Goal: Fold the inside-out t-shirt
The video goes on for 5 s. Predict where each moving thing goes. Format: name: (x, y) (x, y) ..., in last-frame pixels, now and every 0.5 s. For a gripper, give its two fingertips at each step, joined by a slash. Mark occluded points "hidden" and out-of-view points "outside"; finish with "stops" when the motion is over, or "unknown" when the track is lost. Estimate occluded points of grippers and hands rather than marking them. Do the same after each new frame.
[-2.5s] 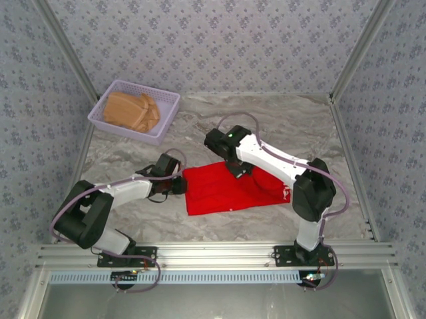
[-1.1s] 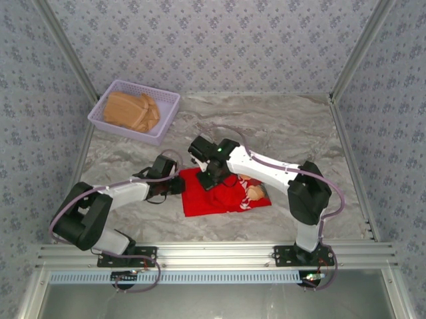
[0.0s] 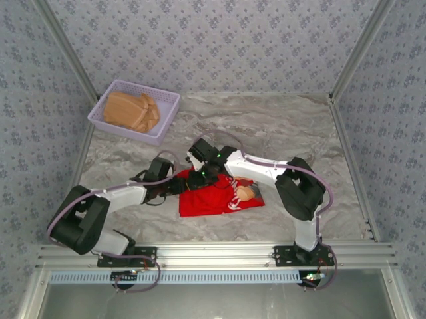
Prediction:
red printed t-shirt: (218, 188) (218, 188) (218, 188) (218, 188) (212, 192) (209, 194) (209, 194) (209, 194) (209, 194) (214, 192) (221, 189)
robot's left gripper: (179, 187)/(185, 185) (165, 184)/(177, 181) (189, 165)/(204, 166) (189, 164)/(194, 164) (184, 160)/(187, 160) (166, 161)/(179, 160) (184, 188)/(195, 189) (185, 193)/(187, 193) (158, 210)/(169, 207) (168, 177)/(179, 175) (191, 154)/(193, 154)
robot's right gripper: (191, 187)/(195, 186) (192, 186)/(200, 184) (222, 185)/(233, 183) (221, 190)/(224, 189) (206, 195)/(206, 195) (204, 199)/(211, 193) (216, 185)/(224, 184) (225, 185)/(233, 185) (228, 185)/(236, 184) (229, 183)/(237, 182) (245, 186)/(252, 187)

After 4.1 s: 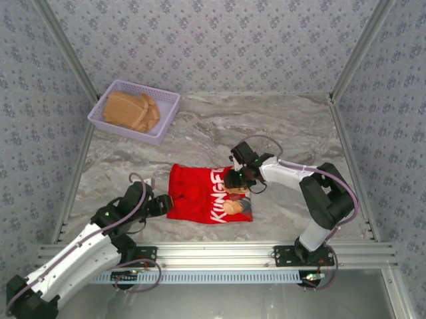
red printed t-shirt: (209, 194) (216, 191) (222, 188) (225, 187) (225, 187) (225, 187) (226, 186) (226, 184) stops
robot's left gripper: (156, 204)/(169, 201) (171, 174)/(179, 173) (195, 149)/(198, 149) (183, 145)/(197, 146) (160, 185)/(175, 182) (171, 195)/(180, 192) (179, 191)/(184, 189) (184, 185)/(184, 185) (172, 182)/(178, 180) (180, 175)/(188, 174) (192, 166)/(199, 166)
robot's right gripper: (228, 184)/(236, 183) (231, 184)/(239, 183) (248, 189)/(255, 190) (233, 172)/(244, 171) (206, 149)/(216, 147) (205, 146)/(212, 145) (207, 143)/(208, 143) (214, 138)/(215, 138) (217, 138)/(221, 138) (235, 152)/(243, 152) (250, 186)/(256, 187)

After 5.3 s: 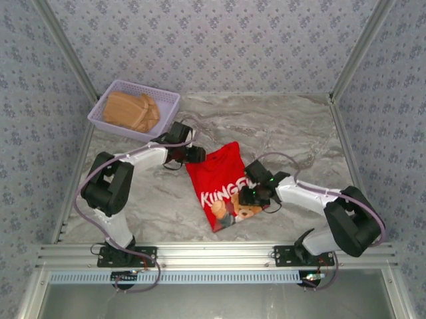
robot's left gripper: (193, 157)/(203, 157) (177, 159)/(188, 157) (186, 163)/(188, 162) (180, 164)/(181, 164) (179, 154)/(189, 153) (191, 153)/(199, 154) (190, 153)/(190, 153) (176, 154)/(187, 152) (186, 166)/(199, 165) (193, 159)/(206, 157) (182, 152)/(196, 149)
robot's right gripper: (242, 201)/(250, 201) (237, 153)/(247, 154) (233, 145)/(239, 146) (240, 144)/(244, 144) (223, 148)/(231, 147) (220, 149)/(226, 149) (222, 150)/(228, 149) (222, 147)/(229, 147) (230, 174)/(238, 173) (234, 193)/(243, 193) (241, 155)/(253, 157)

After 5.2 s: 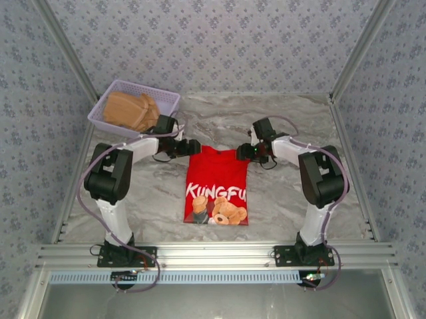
red printed t-shirt: (217, 187) (217, 187) (216, 186) (215, 177) (217, 144) (223, 154) (227, 177) (228, 173) stops
robot's left gripper: (186, 154)/(200, 151) (195, 158)/(204, 156) (197, 159)/(202, 158) (199, 157)/(199, 157) (195, 107)/(195, 107) (204, 162)/(204, 162) (208, 165)/(208, 165) (210, 161)/(211, 161) (201, 161)/(210, 161) (196, 154)/(210, 156) (199, 158)/(213, 158)
robot's right gripper: (239, 157)/(251, 159) (237, 159)/(248, 160) (232, 159)/(239, 160) (228, 155)/(228, 156) (235, 104)/(236, 104) (243, 158)/(243, 158) (250, 164)/(250, 164) (251, 165)/(252, 165) (251, 161)/(258, 161) (247, 153)/(258, 152) (239, 157)/(249, 157)

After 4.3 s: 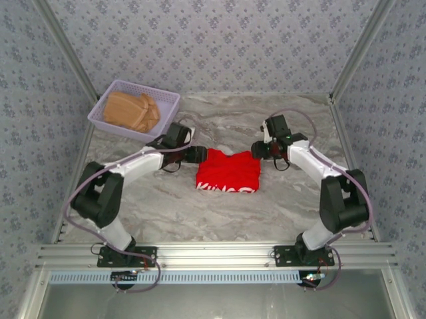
red printed t-shirt: (228, 173) (228, 172) (227, 170) (227, 169) (227, 169) (227, 169) (227, 169) (223, 165) (264, 133) (278, 126) (284, 125)
robot's left gripper: (189, 154)/(204, 155) (204, 157)/(218, 159) (193, 157)/(207, 158) (202, 181)/(215, 184) (191, 169)/(205, 170) (189, 171)/(203, 170) (197, 173)/(210, 171) (196, 172)/(209, 170) (181, 165)/(196, 163) (180, 167)/(196, 167) (157, 158)/(179, 156)
robot's right gripper: (255, 153)/(267, 152) (242, 159)/(252, 160) (240, 155)/(251, 154) (240, 179)/(250, 179) (242, 169)/(256, 168) (247, 167)/(265, 169) (242, 167)/(253, 170) (241, 160)/(242, 160) (284, 125)/(286, 126) (298, 118)/(307, 118) (285, 119)/(307, 119)

